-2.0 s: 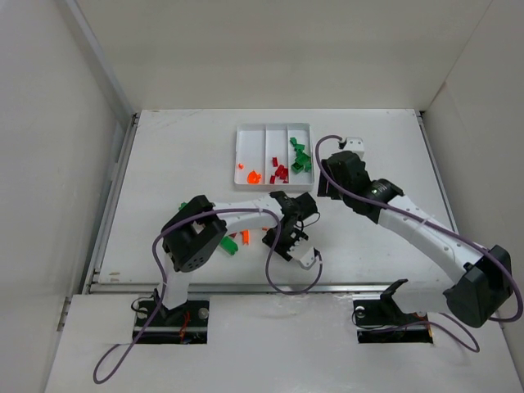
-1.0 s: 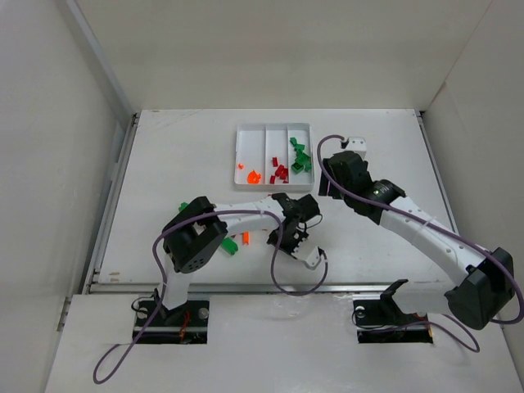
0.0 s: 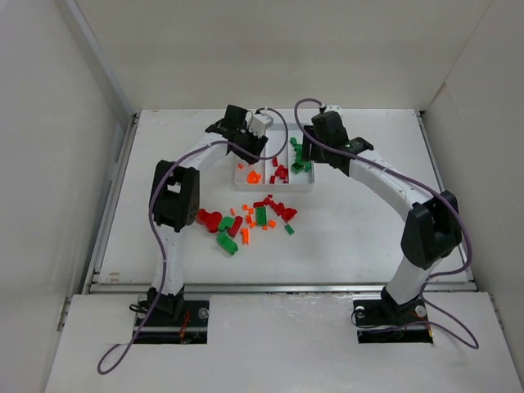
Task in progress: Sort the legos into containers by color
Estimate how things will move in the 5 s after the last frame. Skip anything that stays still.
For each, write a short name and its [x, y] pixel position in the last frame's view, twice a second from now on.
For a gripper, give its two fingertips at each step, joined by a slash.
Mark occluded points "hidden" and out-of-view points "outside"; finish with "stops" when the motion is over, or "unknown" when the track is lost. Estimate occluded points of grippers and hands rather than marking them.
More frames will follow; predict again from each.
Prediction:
long orange lego: [245, 237] [245, 237] [245, 237] [245, 237] [245, 237] hidden hidden hidden hidden [246, 163] [246, 163]
robot's left gripper: [249, 152]/[258, 159] [242, 127]/[262, 148] [249, 173]/[264, 194] [239, 221]/[251, 237] [244, 234]/[250, 243] [241, 231]/[248, 241] [243, 231]/[245, 235] [240, 188]/[243, 191] [240, 158]/[252, 165] [243, 166]/[253, 175] [237, 222]/[241, 231]
robot's right gripper: [306, 153]/[327, 153] [304, 153]/[325, 153] [308, 168]/[330, 169] [310, 181]/[332, 183] [312, 183]/[334, 186] [312, 183]/[335, 186] [311, 184]/[334, 185] [293, 177]/[315, 176] [289, 163]/[311, 162] [292, 168]/[314, 167] [296, 177]/[318, 176]

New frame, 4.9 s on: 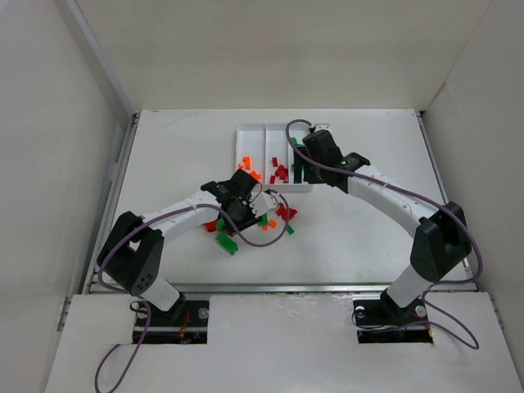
large rounded red lego: [208, 219] hidden hidden [189, 218] stops
green arch lego: [224, 223] hidden hidden [206, 219] stops
long red lego: [233, 225] [224, 222] [215, 221] stops
thin orange lego: hidden hidden hidden hidden hidden hidden [233, 212] hidden hidden hidden [244, 174]
robot's left gripper: [237, 222]/[240, 230] [229, 213]/[232, 218] [225, 211]/[234, 224] [228, 211]/[237, 221] [230, 211]/[238, 219] [234, 209]/[240, 213] [235, 209]/[236, 210] [249, 181]/[250, 182] [244, 162]/[257, 169] [229, 152]/[244, 160] [174, 160]/[195, 160]
robot's right gripper: [297, 176]/[319, 175] [296, 178]/[319, 177] [296, 178]/[318, 177] [297, 177]/[320, 177] [298, 176]/[321, 175] [297, 173]/[319, 172] [296, 173]/[318, 170] [299, 162]/[320, 162] [294, 149]/[315, 148] [288, 159]/[310, 156] [245, 196]/[265, 187]

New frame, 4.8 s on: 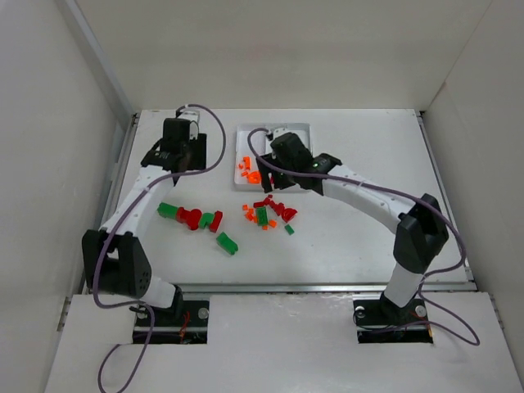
small orange lego: [245, 207] hidden hidden hidden hidden hidden hidden [255, 156] [255, 156] [255, 156] hidden
robot's left gripper: [183, 159]/[201, 161] [159, 164]/[183, 161] [156, 163]/[181, 159] [157, 164]/[181, 161] [157, 164]/[182, 161] [157, 166]/[184, 163] stops
robot's right gripper: [263, 184]/[283, 177] [236, 205]/[252, 197] [241, 210]/[249, 206] [243, 207]/[243, 207] [234, 167]/[237, 166] [251, 156]/[263, 153] [254, 182]/[268, 176] [242, 215]/[254, 205] [246, 218]/[252, 213] [243, 215]/[246, 213] [241, 151]/[247, 150]

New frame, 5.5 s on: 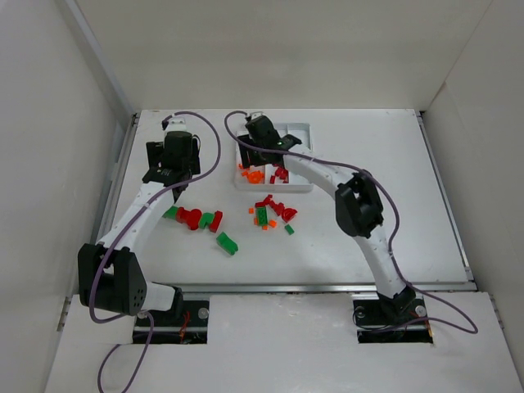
small orange lego: [251, 210] [251, 210] hidden hidden hidden hidden hidden [264, 192] [264, 192] hidden hidden
small red lego: [260, 204] [260, 204] [264, 206] [265, 207] [266, 207] [267, 207] hidden [278, 199] stops
small red lego: [267, 201] [267, 201] [269, 202] hidden hidden hidden hidden [273, 191] stops
robot's right gripper: [244, 163]/[261, 159] [237, 199]/[245, 193] [248, 210]/[256, 204] [247, 212]/[255, 207] [248, 217]/[255, 212] [249, 214]/[250, 214] [250, 215]/[253, 213] [263, 195]/[273, 192] [260, 192]/[270, 190] [259, 194]/[269, 192] [261, 192]/[264, 191]

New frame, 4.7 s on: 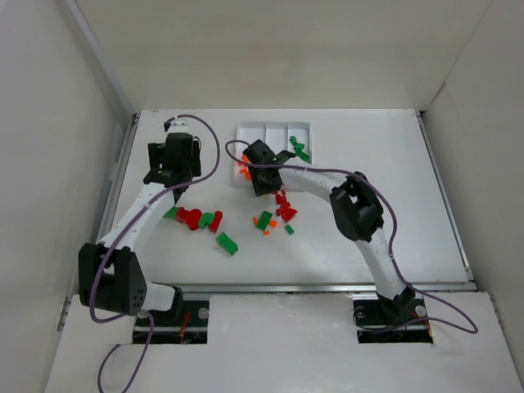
robot's right gripper: [260, 193]/[267, 191] [259, 192]/[263, 191] [246, 176]/[250, 175] [243, 169]/[257, 166] [244, 178]/[257, 174] [261, 200]/[275, 194] [244, 223]/[254, 215] [250, 222]/[260, 215] [254, 221]/[255, 221] [242, 201]/[243, 201] [253, 168]/[255, 168]

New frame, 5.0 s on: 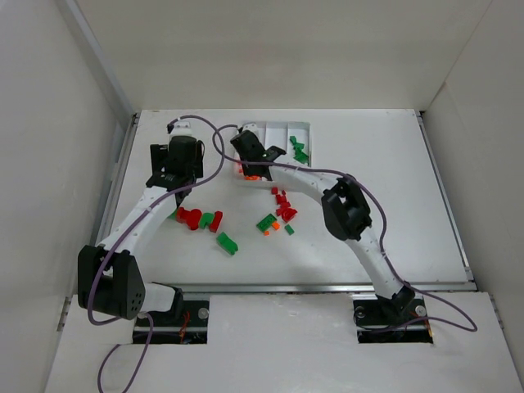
square orange lego: [275, 226] [275, 226] [275, 226] hidden [275, 228] hidden hidden hidden hidden [253, 166] hidden
robot's left gripper: [161, 167]/[188, 166] [161, 168]/[188, 166] [162, 168]/[189, 166] [163, 168]/[190, 166] [163, 168]/[190, 166] [163, 168]/[190, 166] [163, 168]/[190, 166] [163, 169]/[190, 168] [173, 169]/[197, 170] [221, 186]/[227, 209] [275, 222]/[264, 232]
robot's right gripper: [251, 168]/[252, 168] [249, 164]/[264, 158] [271, 224]/[277, 219] [272, 238]/[282, 231] [266, 225]/[271, 222] [269, 228]/[272, 225] [257, 190]/[260, 188] [251, 156]/[255, 155] [245, 157]/[265, 152] [301, 160]/[323, 160] [303, 193]/[323, 191]

